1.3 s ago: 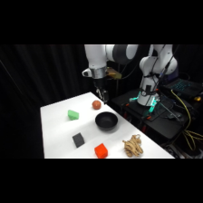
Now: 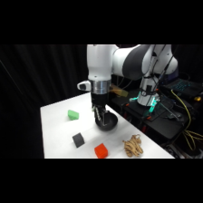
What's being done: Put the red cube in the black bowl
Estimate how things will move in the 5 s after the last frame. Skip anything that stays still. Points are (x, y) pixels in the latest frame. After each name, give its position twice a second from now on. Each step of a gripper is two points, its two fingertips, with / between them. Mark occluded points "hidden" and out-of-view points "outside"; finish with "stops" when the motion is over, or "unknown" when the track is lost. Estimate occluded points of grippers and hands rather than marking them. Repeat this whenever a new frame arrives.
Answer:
red cube: (101, 151) (101, 151) (101, 151) (101, 151) (101, 151) (101, 151) (100, 149) (102, 142) (106, 130) (110, 118) (106, 114)
gripper: (97, 118)/(104, 128) (100, 133)/(109, 146) (102, 141)/(112, 156) (99, 144)/(107, 159) (98, 145)/(106, 160) (101, 149)/(105, 159) (100, 149)/(104, 157) (100, 140)/(104, 149) (105, 128)/(109, 135) (110, 116)/(113, 122) (106, 112)/(107, 117)

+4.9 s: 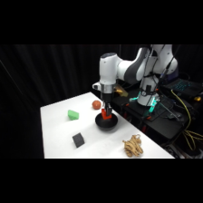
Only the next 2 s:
red cube: (107, 114) (104, 114) (104, 117) (105, 120) (105, 122)
gripper: (106, 112)/(108, 117) (104, 113)/(105, 118) (105, 116)/(105, 121) (106, 116)/(107, 123) (103, 107)/(104, 115)

